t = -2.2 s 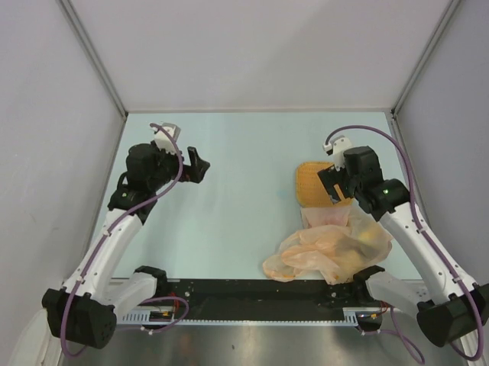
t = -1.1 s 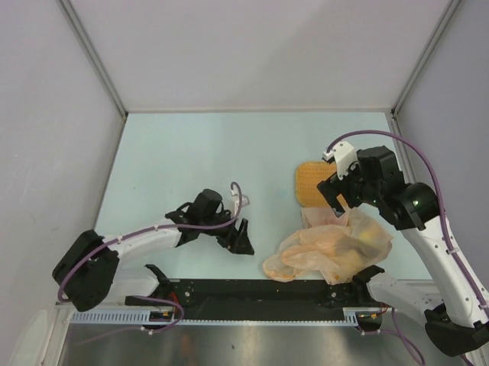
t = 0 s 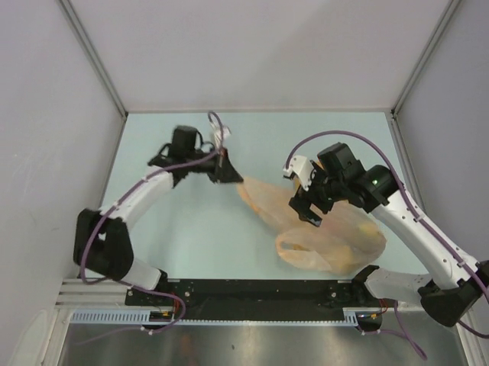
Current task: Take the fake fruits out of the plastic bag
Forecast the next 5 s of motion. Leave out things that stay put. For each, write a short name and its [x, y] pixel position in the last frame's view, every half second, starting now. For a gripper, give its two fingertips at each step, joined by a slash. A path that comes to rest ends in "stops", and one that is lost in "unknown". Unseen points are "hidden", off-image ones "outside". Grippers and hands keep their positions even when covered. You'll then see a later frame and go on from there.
translucent peach plastic bag: [319, 229] [176, 152] [217, 135] [241, 150] [244, 148] [240, 133] [237, 118] [246, 136] stops
robot's left gripper: [244, 181]/[244, 181] [212, 76]/[212, 76] [207, 57]/[207, 57] [206, 121]/[206, 121] [202, 116]/[202, 116] [198, 85]/[198, 85] [199, 61]/[199, 61] [217, 170]/[217, 170] [218, 153]/[218, 153] [217, 154]/[217, 154] [216, 158]/[216, 158]
robot's right gripper: [300, 218]/[311, 192] [272, 141]/[292, 115] [252, 146]/[271, 122] [232, 192]/[246, 170] [218, 185]/[233, 169] [242, 87]/[242, 87] [271, 78]/[271, 78] [297, 146]/[310, 139] [352, 163]/[374, 161] [351, 191]/[363, 192] [350, 182]/[360, 185]

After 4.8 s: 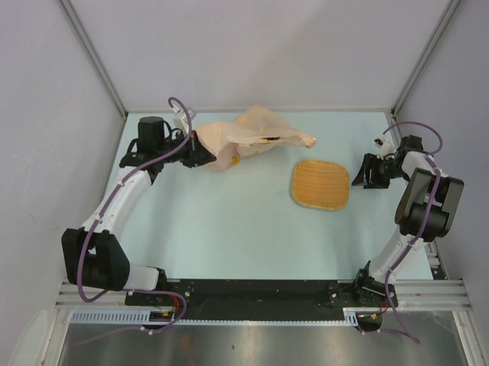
translucent peach plastic bag: [249, 136] [249, 136] [249, 136] [249, 136] [249, 136] [249, 136] [249, 136] [247, 133] [251, 108] [284, 103] [297, 150]
orange woven tray: [320, 185] [319, 185] [281, 225] [276, 229] [256, 223] [261, 220] stops
red dragon fruit: hidden hidden hidden hidden hidden hidden hidden hidden [235, 139] [262, 134] hidden
robot's left gripper: [216, 158]/[216, 158] [215, 159]/[215, 159] [216, 161]/[216, 161] [216, 160]/[216, 160] [217, 164]/[217, 164] [217, 165]/[217, 165] [212, 157]/[212, 157] [215, 161]/[215, 161] [216, 63]/[216, 63] [233, 85]/[233, 85] [237, 150]/[237, 150]
robot's right gripper: [352, 184]/[363, 186] [340, 187]/[345, 189] [304, 219]/[304, 219] [300, 220]/[300, 220] [283, 215]/[285, 216] [301, 175]/[317, 177] [298, 143]/[320, 133] [297, 142]/[307, 136] [303, 53]/[303, 53] [346, 73]/[346, 73] [325, 151]/[347, 149]

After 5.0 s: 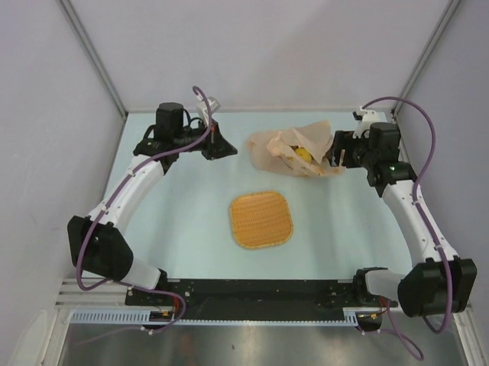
translucent peach plastic bag: [296, 150] [304, 153] [309, 155] [308, 154] [307, 153] [299, 154] [294, 153] [292, 150] stops
red dragon fruit: hidden hidden [286, 152] [284, 153] [283, 154] [282, 154] [280, 149] [280, 145] hidden hidden [280, 133]
round yellow pear: [303, 156] [303, 162] [303, 166] hidden hidden [298, 170] [298, 169] [292, 166] [285, 159] stops
dark red grape bunch: hidden hidden [309, 151] hidden hidden hidden hidden hidden hidden hidden [298, 146]
robot's left gripper: [237, 151]/[237, 151] [248, 149]/[256, 160] [276, 154]/[285, 166] [280, 155]/[280, 155] [267, 164]/[267, 164] [262, 170]/[262, 170] [260, 169]/[260, 169] [260, 165]/[260, 165] [261, 162]/[261, 162] [260, 157]/[260, 157] [262, 154]/[262, 154]
robot's right gripper: [326, 154]/[346, 152] [320, 141]/[334, 135] [315, 161]/[325, 158] [305, 162]/[313, 159] [280, 177]/[289, 172] [294, 168]/[305, 163] [273, 150]/[294, 147] [270, 140]/[290, 148] [277, 141]/[278, 141] [290, 144]/[295, 144] [278, 129]/[289, 117]

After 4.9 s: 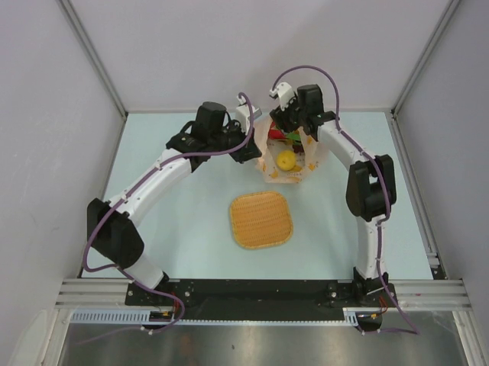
translucent peach plastic bag: [291, 149] [289, 149] [287, 149] [286, 147] [285, 144] [292, 150] [292, 160] [289, 169] [290, 170] [293, 170] [297, 154]
red dragon fruit: [280, 133] hidden hidden [281, 142] [289, 141] [280, 139] [264, 166] [248, 211] [254, 211] [256, 211] [258, 211]
robot's left gripper: [262, 154]/[262, 154] [262, 154]/[262, 154] [263, 152]/[263, 152] [268, 143]/[268, 143] [261, 127]/[261, 127] [256, 129]/[256, 129] [252, 128]/[252, 128] [255, 134]/[255, 134] [254, 138]/[254, 138] [256, 139]/[256, 139] [267, 103]/[267, 103]
robot's right gripper: [277, 127]/[288, 115] [284, 139]/[294, 123] [291, 141]/[293, 137] [293, 141]/[293, 141] [306, 142]/[306, 142] [297, 149]/[297, 149] [286, 180]/[286, 180] [273, 205]/[273, 205] [275, 209]/[275, 201] [287, 200]/[293, 180] [307, 164]/[320, 153]

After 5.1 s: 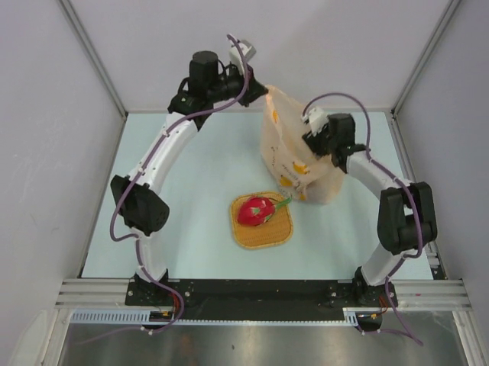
translucent peach plastic bag: [298, 151] [302, 157] [309, 163] [300, 162] [293, 159] [288, 159] [287, 162] [288, 159] [290, 154] [293, 154] [296, 154]
round yellow pear: hidden hidden hidden hidden [273, 169] [271, 167] [271, 168] [274, 160] [280, 180] [280, 208] [280, 228]
yellow banana: hidden [307, 155] hidden hidden hidden hidden hidden hidden hidden hidden [295, 159]
dark red grape bunch: hidden [313, 164] [307, 170] hidden [303, 174] [304, 173] [304, 173] [306, 170] hidden hidden [307, 169]
robot's left gripper: [268, 90]/[268, 90] [260, 138]/[260, 138] [257, 160]/[257, 160] [244, 166]/[244, 166] [235, 168]/[235, 168] [232, 169]/[232, 169] [232, 169]/[232, 169] [238, 160]/[238, 160] [242, 152]/[242, 152] [243, 155]/[243, 155] [241, 157]/[241, 157]
robot's right gripper: [314, 146]/[327, 135] [335, 167]/[350, 158] [311, 180]/[321, 169] [289, 172]/[292, 167] [272, 165]/[277, 158] [265, 164]/[276, 148] [266, 179]/[276, 164] [275, 165]/[284, 151] [280, 196]/[282, 176] [286, 236]/[278, 218] [285, 237]/[274, 212]

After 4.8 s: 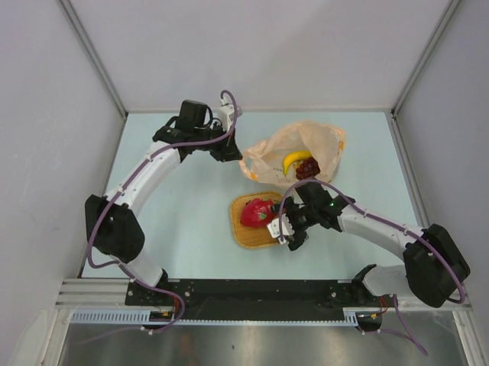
yellow banana: [295, 159] [295, 159] [295, 159] [295, 159] [294, 160] [294, 161] [293, 161] [293, 162] [295, 156] [299, 145] [264, 160]
robot's left gripper: [242, 157]/[242, 157] [242, 158]/[242, 158] [245, 159]/[245, 159] [244, 162]/[244, 162] [244, 163]/[244, 163] [249, 160]/[249, 160] [248, 158]/[248, 158] [249, 159]/[249, 159] [253, 165]/[253, 165] [256, 165]/[256, 165] [261, 158]/[261, 158]
robot's right gripper: [284, 237]/[273, 213] [288, 223]/[282, 196] [289, 232]/[283, 210] [291, 194]/[294, 174] [292, 164]/[294, 155] [294, 154]/[293, 143] [299, 168]/[296, 157] [286, 166]/[281, 153] [292, 164]/[289, 158] [296, 152]/[295, 144] [269, 147]/[271, 137]

